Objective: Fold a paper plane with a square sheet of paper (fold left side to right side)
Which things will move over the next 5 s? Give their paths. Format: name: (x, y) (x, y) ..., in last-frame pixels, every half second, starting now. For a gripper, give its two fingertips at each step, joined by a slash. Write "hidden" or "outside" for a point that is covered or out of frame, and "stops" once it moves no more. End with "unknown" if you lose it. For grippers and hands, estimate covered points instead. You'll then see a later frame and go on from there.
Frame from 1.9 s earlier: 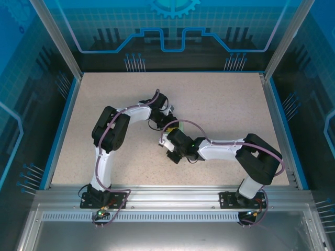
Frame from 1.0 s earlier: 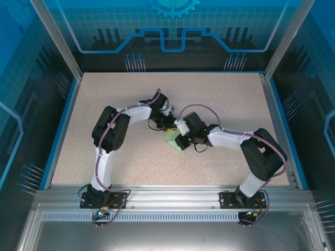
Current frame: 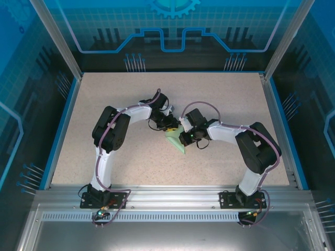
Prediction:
robot's left gripper: (174, 130)/(177, 129) (174, 130)/(177, 129) (174, 130)/(178, 129) (166, 122)/(171, 120) (170, 135)/(172, 134) (174, 139)/(177, 138) (172, 141)/(175, 140) stops
robot's right gripper: (181, 140)/(181, 140) (182, 140)/(182, 140) (182, 141)/(182, 141) (182, 141)/(182, 141) (182, 141)/(182, 141) (182, 141)/(182, 141) (182, 141)/(182, 141) (181, 141)/(182, 141) (180, 139)/(183, 138) (177, 152)/(179, 151) (178, 153)/(181, 153)

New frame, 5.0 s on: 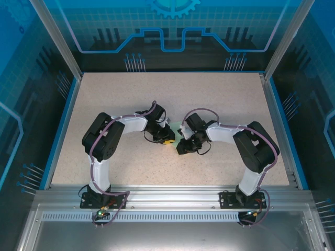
robot's left gripper: (172, 143)/(174, 141) (172, 142)/(175, 141) (175, 139)/(178, 138) (179, 146)/(182, 146) (179, 146)/(181, 145) (172, 140)/(174, 140) (160, 131)/(163, 130) (176, 143)/(180, 142) stops
robot's right gripper: (178, 153)/(181, 153) (181, 153)/(183, 152) (183, 153)/(183, 153) (183, 153)/(183, 153) (183, 153)/(183, 153) (183, 153)/(183, 153) (184, 153)/(184, 153) (184, 153)/(184, 153) (186, 153)/(186, 153) (195, 157)/(195, 157) (185, 151)/(185, 151)

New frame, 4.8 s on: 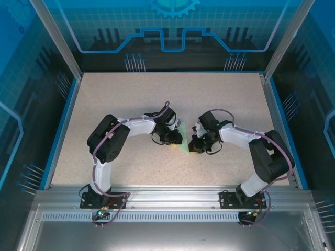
robot's left gripper: (177, 144)/(180, 144) (177, 144)/(180, 144) (177, 144)/(180, 144) (177, 143)/(181, 143) (169, 128)/(178, 126) (162, 136)/(172, 133) (163, 138)/(172, 134) (168, 137)/(176, 134) (173, 135)/(175, 134) (175, 132)/(177, 131) (175, 132)/(178, 131)
robot's right gripper: (189, 151)/(189, 151) (183, 150)/(183, 150) (184, 150)/(184, 150) (192, 154)/(192, 154) (190, 142)/(195, 142) (184, 135)/(188, 135) (186, 136)/(186, 136) (187, 136)/(187, 136) (187, 134)/(192, 134) (183, 148)/(189, 145) (183, 147)/(188, 144)

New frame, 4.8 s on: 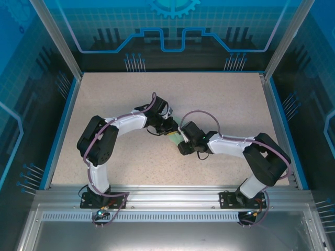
robot's left gripper: (176, 132)/(178, 131) (174, 132)/(178, 131) (165, 127)/(174, 123) (160, 134)/(166, 131) (173, 138)/(178, 136) (175, 138)/(180, 136) stops
robot's right gripper: (182, 148)/(188, 144) (184, 146)/(187, 145) (184, 147)/(186, 146) (183, 147)/(184, 147) (184, 147)/(184, 147) (185, 147)/(185, 147) (185, 147)/(186, 147) (187, 140)/(191, 140) stops

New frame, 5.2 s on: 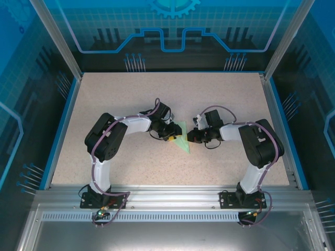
robot's left gripper: (175, 138)/(181, 136) (175, 138)/(181, 136) (179, 130)/(184, 128) (182, 132)/(187, 130) (181, 134)/(186, 132) stops
robot's right gripper: (186, 139)/(187, 139) (187, 139)/(187, 139) (187, 139)/(187, 140) (187, 139)/(187, 140) (187, 140)/(187, 140) (188, 137)/(191, 138) (184, 144)/(187, 145) (185, 149)/(187, 149) (187, 155)/(189, 155) (187, 151)/(189, 151) (184, 148)/(186, 148)

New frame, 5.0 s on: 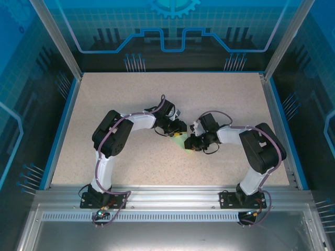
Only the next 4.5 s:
robot's left gripper: (181, 134)/(186, 132) (176, 131)/(182, 129) (173, 125)/(179, 122) (159, 120)/(165, 117) (179, 132)/(185, 131) stops
robot's right gripper: (184, 148)/(186, 148) (186, 149)/(187, 149) (186, 149)/(187, 149) (187, 150)/(187, 150) (187, 150)/(187, 150) (187, 150)/(188, 150) (188, 144)/(189, 145) (180, 139)/(181, 139) (181, 140)/(182, 140) (185, 145)/(186, 145)

